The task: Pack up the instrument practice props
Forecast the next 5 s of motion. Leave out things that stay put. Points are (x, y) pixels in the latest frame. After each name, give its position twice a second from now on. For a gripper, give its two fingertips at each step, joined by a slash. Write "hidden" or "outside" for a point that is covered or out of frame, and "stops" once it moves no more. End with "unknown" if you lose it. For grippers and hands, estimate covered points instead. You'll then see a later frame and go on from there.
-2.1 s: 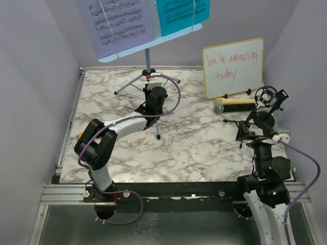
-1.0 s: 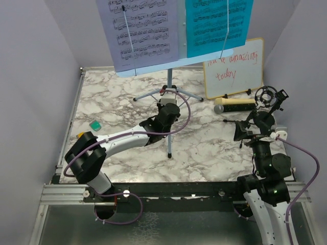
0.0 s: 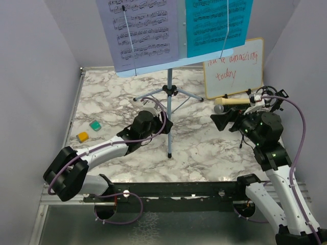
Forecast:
light blue tripod music stand: (170, 70) (175, 71) (183, 71) stops
purple sheet music: (139, 30) (146, 32) (158, 36) (158, 36) (158, 36) (158, 36) (158, 36) (158, 36) (156, 36) (147, 36) (137, 37)
turquoise sheet music: (218, 23) (223, 23) (230, 23) stops
robot's left gripper: (162, 122)/(173, 123) (177, 132)/(187, 135) (183, 131)/(193, 134) (153, 107)/(161, 106) (127, 84)/(137, 80) (102, 58)/(116, 56) (116, 56)/(130, 59) (129, 51)/(141, 56) (133, 46)/(145, 49) (109, 44)/(123, 45) (115, 50)/(124, 51)
robot's right gripper: (212, 115)/(227, 112) (208, 114)/(222, 111) (209, 108)/(223, 103) (208, 101)/(218, 91) (198, 90)/(203, 74) (167, 79)/(172, 65) (153, 67)/(157, 55) (149, 53)/(150, 50) (149, 50)/(150, 50) stops

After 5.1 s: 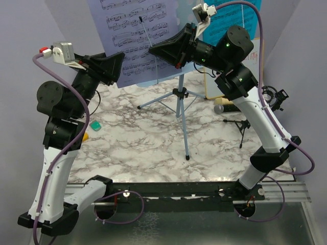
purple sheet music: (135, 37) (130, 39) (120, 40) (109, 42) (82, 50) (73, 67) (84, 88) (108, 92) (109, 79) (108, 74) (108, 92)
robot's left gripper: (113, 50)/(122, 52) (120, 54)/(128, 57) (122, 56)/(122, 57) (104, 61)/(104, 61) (78, 77)/(79, 77) (77, 86)/(77, 86) (93, 86)/(93, 85) (115, 86)/(116, 86) (107, 63)/(107, 63) (107, 71)/(108, 71) (108, 100)/(108, 100)
robot's right gripper: (150, 48)/(150, 48) (150, 48)/(150, 48) (150, 48)/(150, 48) (150, 47)/(150, 47) (150, 46)/(151, 45) (154, 50)/(160, 43) (176, 70)/(187, 52) (208, 92)/(226, 77) (228, 104)/(251, 97) (229, 109)/(252, 105) (232, 108)/(255, 104)

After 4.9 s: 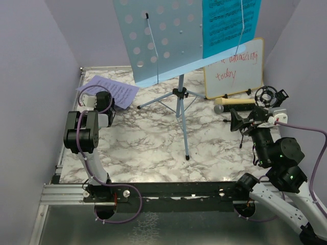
robot's left gripper: (109, 98)/(109, 98) (107, 98)/(107, 98) (110, 97)/(110, 97) (110, 93)/(110, 93) (111, 100)/(109, 94) (109, 106)/(108, 97) (113, 103)/(112, 91) (108, 109)/(113, 95) (117, 106)/(128, 95) (114, 94)/(131, 90) (104, 106)/(124, 103)
robot's right gripper: (232, 108)/(255, 104) (231, 109)/(254, 105) (230, 109)/(253, 105) (231, 109)/(254, 106) (231, 110)/(254, 106) (224, 110)/(246, 105) (221, 111)/(242, 108) (211, 113)/(231, 108) (187, 117)/(203, 110) (176, 99)/(190, 91) (171, 85)/(182, 79)

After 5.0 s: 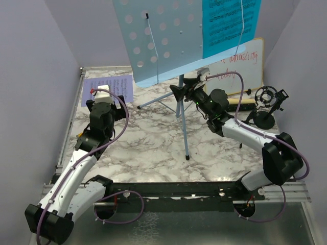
light blue tripod music stand: (183, 71) (183, 71) (178, 75) (182, 72) (180, 67) (176, 65) stops
turquoise sheet music: (230, 23) (231, 23) (229, 29) (233, 29) (229, 28) (223, 28) (222, 29) (222, 29) (222, 29) (222, 29) (222, 32)
robot's left gripper: (104, 106)/(124, 103) (99, 106)/(119, 103) (96, 107)/(117, 103) (95, 108)/(116, 103) (94, 108)/(115, 103) (94, 108)/(115, 104) (104, 106)/(125, 104) (131, 108)/(148, 112) (148, 116)/(163, 118) (151, 118)/(165, 119) (150, 117)/(162, 118)
robot's right gripper: (171, 85)/(182, 79) (173, 85)/(176, 83) (170, 89)/(174, 87) (176, 84)/(181, 84) (174, 78)/(179, 79) (167, 77)/(173, 79) (163, 87)/(179, 88) (180, 97)/(198, 94) (185, 100)/(197, 91) (181, 99)/(186, 94) (185, 101)/(187, 98)

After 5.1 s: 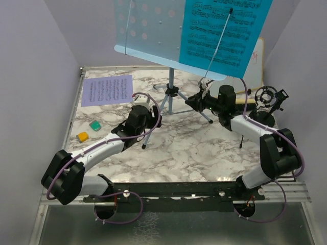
turquoise sheet music: (222, 33) (215, 36) (210, 37) (209, 37) (209, 37) (209, 37) (209, 37) (211, 38) (214, 38) (207, 39) (211, 41)
robot's left gripper: (148, 116)/(161, 116) (142, 112)/(154, 111) (135, 111)/(150, 109) (126, 92)/(143, 92) (138, 60)/(154, 67) (168, 49)/(179, 56) (189, 46)/(201, 56) (197, 45)/(208, 51) (203, 48)/(207, 50) (199, 48)/(201, 49) (196, 48)/(198, 49)
robot's right gripper: (185, 102)/(187, 100) (182, 104)/(184, 103) (183, 106)/(190, 101) (205, 99)/(222, 96) (231, 83)/(251, 78) (218, 73)/(235, 61) (219, 61)/(235, 51) (220, 52)/(237, 43) (224, 47)/(241, 41) (238, 52)/(242, 50) (237, 59)/(238, 58)

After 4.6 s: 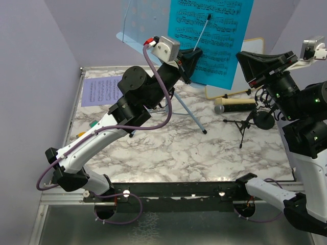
turquoise sheet music: (207, 39) (212, 41) (209, 42) (211, 42) (224, 44) (252, 47) (272, 57) (264, 85) (232, 113) (205, 128) (200, 129)
robot's left gripper: (199, 48)/(201, 49) (196, 48)/(197, 48) (196, 47)/(197, 48) (197, 47)/(198, 48) (196, 46)/(197, 47) (195, 46)/(196, 46) (192, 44)/(198, 47) (175, 46)/(197, 56) (157, 82)/(178, 95) (160, 123)/(176, 128) (164, 121)/(174, 120)
robot's right gripper: (239, 52)/(241, 51) (239, 59)/(239, 59) (226, 57)/(238, 49) (225, 47)/(227, 46) (240, 52)/(240, 52) (266, 62)/(266, 62) (282, 78)/(283, 78) (272, 90)/(273, 90) (239, 101)/(240, 101) (212, 115)/(212, 115) (206, 116)/(206, 116)

